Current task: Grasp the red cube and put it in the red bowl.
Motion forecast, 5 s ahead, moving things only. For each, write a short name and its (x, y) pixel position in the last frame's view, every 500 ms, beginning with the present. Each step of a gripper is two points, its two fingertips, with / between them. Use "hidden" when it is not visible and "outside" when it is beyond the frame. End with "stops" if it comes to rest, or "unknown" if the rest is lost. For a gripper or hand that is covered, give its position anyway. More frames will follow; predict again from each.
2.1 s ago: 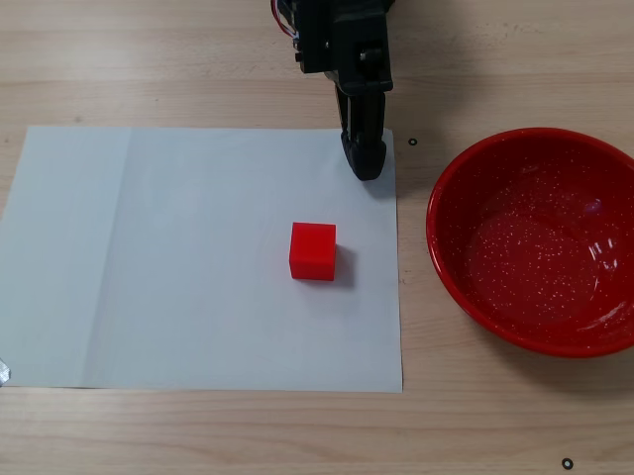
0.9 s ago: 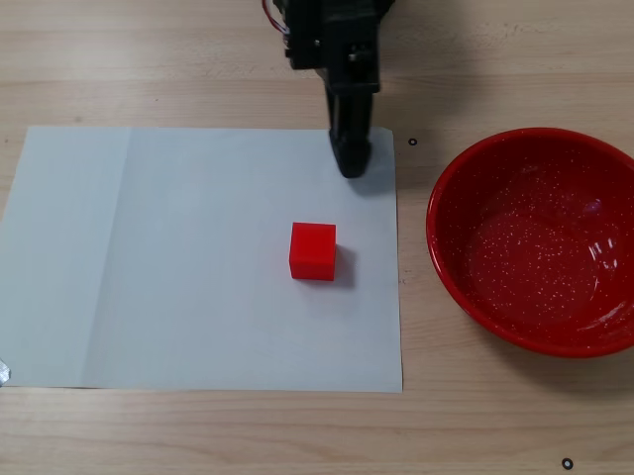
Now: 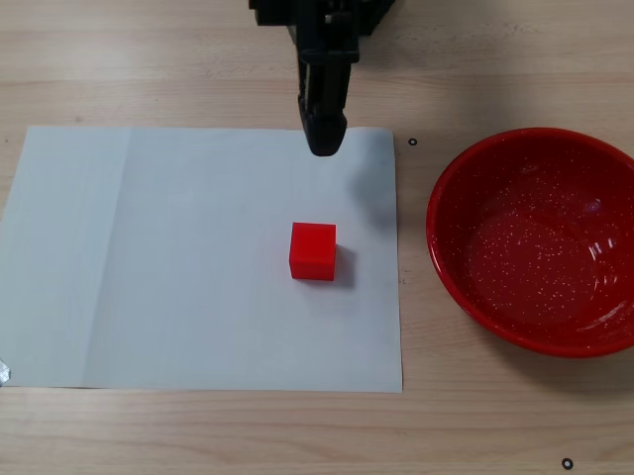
red cube: (313, 251) (313, 251) (313, 251) (313, 251) (313, 251) (313, 251) (313, 252) (313, 253) (312, 260) (306, 267) (360, 258)
black robot gripper: (324, 153)/(324, 147) (318, 181)/(318, 167) (299, 241)/(302, 196) (297, 287)/(300, 203) (303, 315)/(304, 211) (306, 328)/(307, 214) (316, 334)/(313, 216) (314, 347)/(312, 225) (314, 332)/(311, 233) (306, 316)/(305, 240) (366, 297)/(356, 230)

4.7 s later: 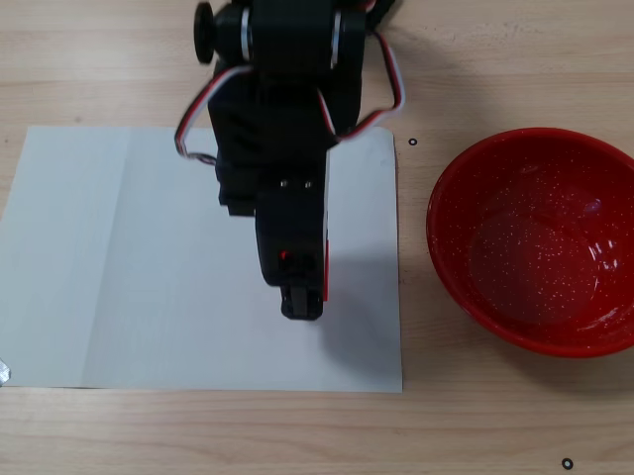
red cube: (301, 270) (399, 250) (496, 230) (551, 232) (562, 287) (562, 268) stops
black robot gripper: (301, 312)/(301, 242) (409, 288)/(393, 222) (517, 264)/(484, 201) (591, 250)/(539, 186) (614, 251)/(537, 179) (589, 238)/(547, 194) (558, 227)/(541, 206) (457, 196)/(448, 183) (367, 166)/(364, 159) (338, 167)/(338, 160) (333, 184)/(333, 178)

